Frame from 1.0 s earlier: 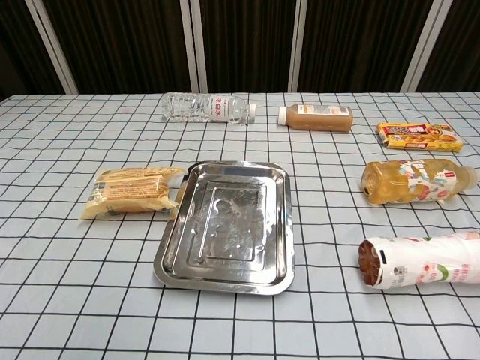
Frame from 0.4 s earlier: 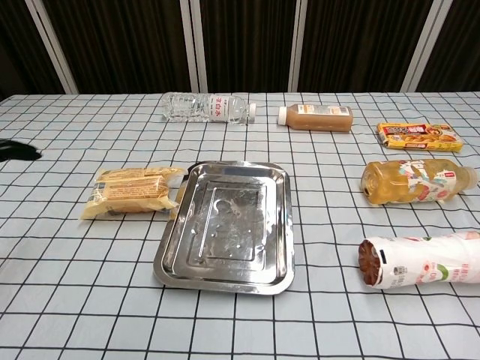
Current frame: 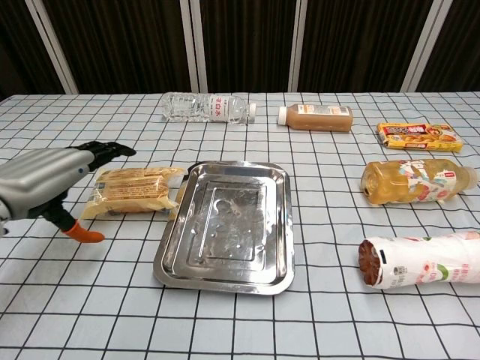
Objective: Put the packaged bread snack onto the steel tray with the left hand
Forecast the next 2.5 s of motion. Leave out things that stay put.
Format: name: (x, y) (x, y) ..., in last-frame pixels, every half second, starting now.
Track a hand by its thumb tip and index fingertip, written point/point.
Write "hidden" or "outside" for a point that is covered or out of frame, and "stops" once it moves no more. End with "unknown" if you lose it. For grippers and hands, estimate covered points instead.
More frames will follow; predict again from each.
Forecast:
yellow packaged bread snack: (132, 192) (131, 194) (129, 193) (184, 163) (249, 204) (249, 204)
left robot hand: (104, 238)/(136, 153) (132, 228)/(157, 155) (141, 208)/(154, 160) (197, 179)/(205, 126) (248, 216)/(277, 128) (71, 243)/(131, 132)

